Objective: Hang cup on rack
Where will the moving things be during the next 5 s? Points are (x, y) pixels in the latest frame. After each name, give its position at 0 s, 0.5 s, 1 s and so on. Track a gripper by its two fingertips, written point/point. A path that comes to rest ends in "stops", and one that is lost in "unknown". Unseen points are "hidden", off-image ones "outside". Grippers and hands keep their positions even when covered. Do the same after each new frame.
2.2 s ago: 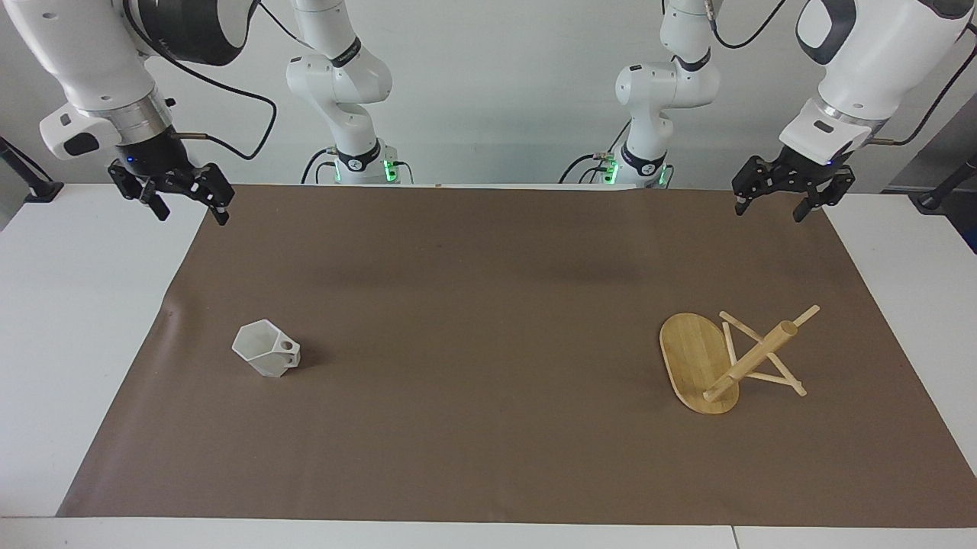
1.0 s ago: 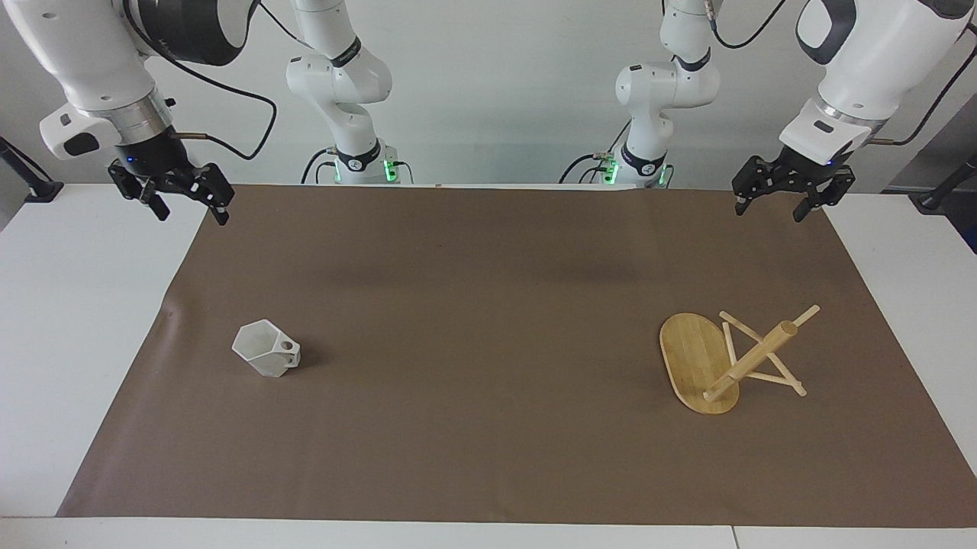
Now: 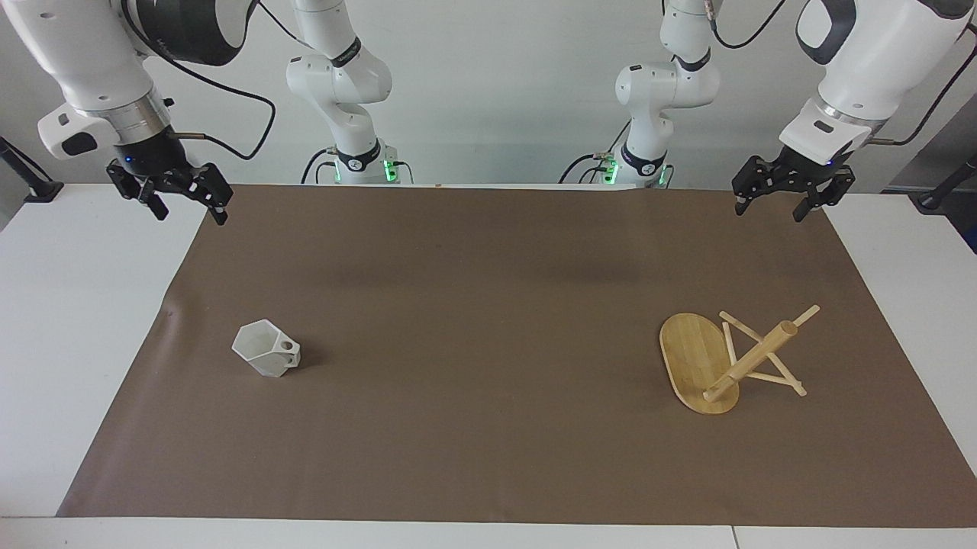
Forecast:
robot's right gripper: (166, 216)/(221, 221) (166, 216)/(221, 221) (166, 216)/(221, 221) (163, 220)/(218, 225) (172, 251)/(225, 255) (184, 288)/(236, 293) (189, 309)/(239, 314) (200, 326)/(249, 330) (204, 334)/(252, 338) (210, 341)/(257, 345) (212, 343)/(259, 346)

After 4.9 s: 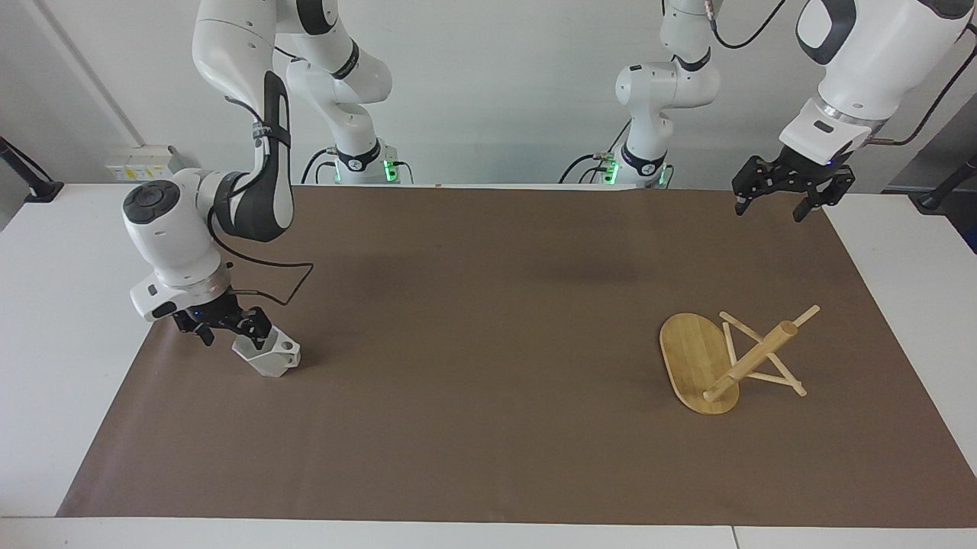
white hexagonal cup: (267, 348) (267, 348) (267, 348) (267, 348) (267, 348) (267, 349) (267, 349) (288, 344) (328, 336) (391, 318) (454, 291)
robot's left gripper: (742, 211)/(796, 216) (742, 211)/(796, 216) (742, 211)/(796, 216) (742, 211)/(796, 216) (740, 212)/(793, 214) (738, 212)/(791, 213) (738, 212)/(791, 214) (736, 212)/(789, 214) (737, 212)/(789, 213) (731, 210)/(782, 209) (705, 202)/(748, 191)
robot's right gripper: (212, 342)/(259, 346) (214, 345)/(258, 345) (220, 346)/(254, 347) (229, 348)/(247, 348) (235, 348)/(241, 348) (237, 348)/(239, 348) (237, 348)/(239, 348) (255, 344)/(258, 344) (300, 337)/(301, 337) (375, 326)/(377, 326) (422, 296)/(423, 295)

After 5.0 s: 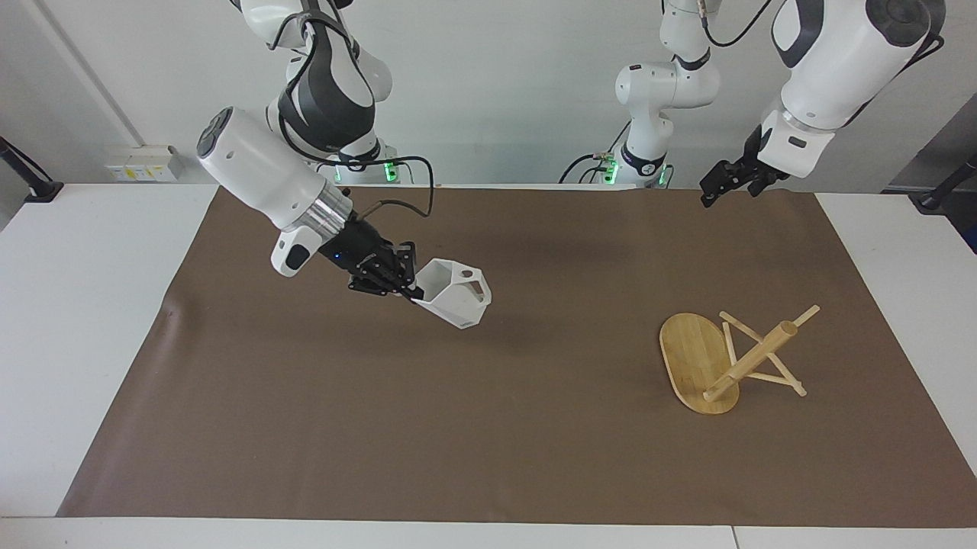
white hexagonal cup: (452, 293) (492, 267) (522, 251) (566, 239) (586, 225) stops
robot's left gripper: (708, 203)/(751, 192) (661, 196)/(684, 172) (661, 191)/(669, 161) (680, 213)/(668, 178) (689, 244)/(664, 205) (639, 246)/(620, 207) (623, 249)/(605, 211) (611, 251)/(594, 213) (609, 251)/(595, 222) stops
robot's right gripper: (419, 298)/(421, 297) (473, 268)/(475, 267) (507, 257)/(508, 256) (535, 246)/(537, 245) (553, 233)/(555, 232) (558, 230)/(559, 229) (559, 229)/(561, 228) (559, 229)/(561, 228) (558, 230)/(560, 229) (558, 230)/(560, 229) (551, 233)/(567, 225)

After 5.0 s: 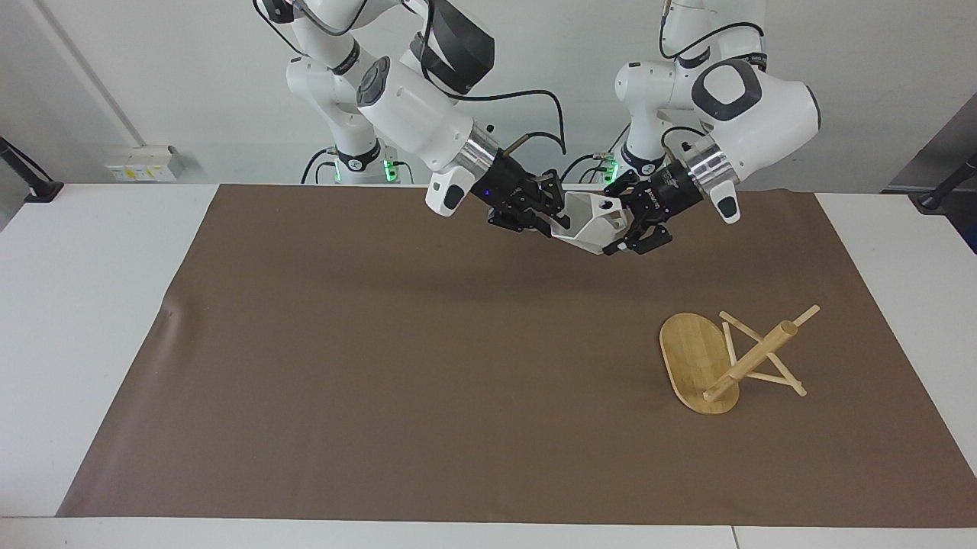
white hexagonal cup: (589, 221) (604, 241) (631, 259) (653, 285) (669, 305) (682, 320) (694, 331) (702, 337) (706, 339) (713, 342) (720, 346)
robot's left gripper: (606, 252)/(591, 222) (627, 261)/(608, 231) (657, 272)/(633, 244) (680, 291)/(649, 266) (689, 310)/(656, 287) (702, 323)/(667, 303) (713, 333)/(676, 314) (718, 337)/(680, 320) (720, 338)/(683, 322) (726, 340)/(688, 325) (730, 343)/(693, 328)
robot's right gripper: (551, 233)/(567, 225) (534, 236)/(575, 214) (530, 238)/(572, 216) (481, 247)/(523, 225) (376, 251)/(417, 228) (286, 260)/(333, 245) (203, 246)/(255, 243) (161, 241)/(215, 243) (151, 239)/(204, 244) (179, 233)/(233, 240) (180, 219)/(236, 225)

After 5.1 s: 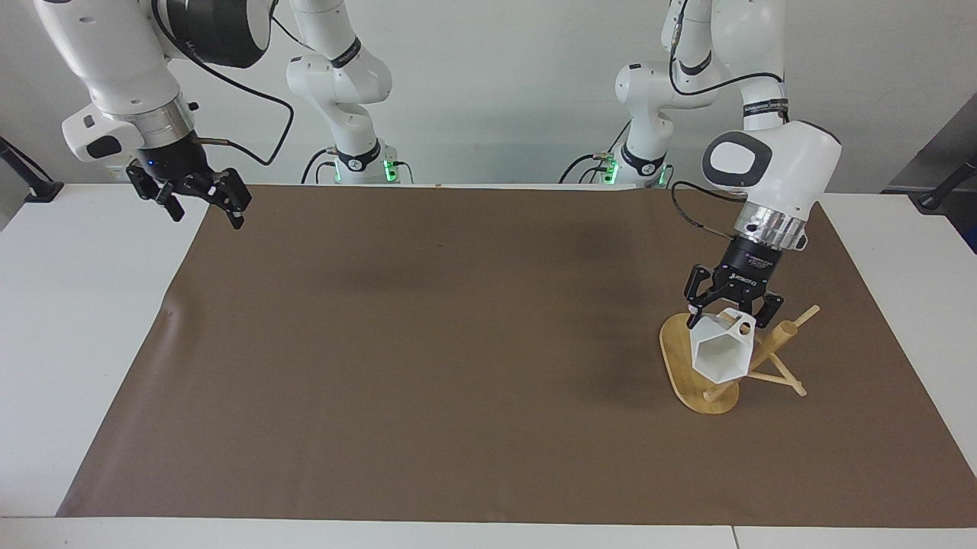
robot's left gripper: (732, 343)/(694, 329) (739, 344)/(701, 330) (740, 344)/(702, 331) (760, 342)/(710, 327) (755, 338)/(706, 319) (774, 312)/(724, 290) (789, 283)/(743, 252) (797, 268)/(783, 235) (789, 257)/(817, 238) (781, 221)/(830, 211) (765, 203)/(813, 195)
robot's right gripper: (181, 218)/(237, 225) (182, 215)/(236, 222) (177, 210)/(232, 217) (167, 208)/(220, 216) (166, 208)/(219, 216) (171, 209)/(224, 216) (172, 209)/(225, 216) stops

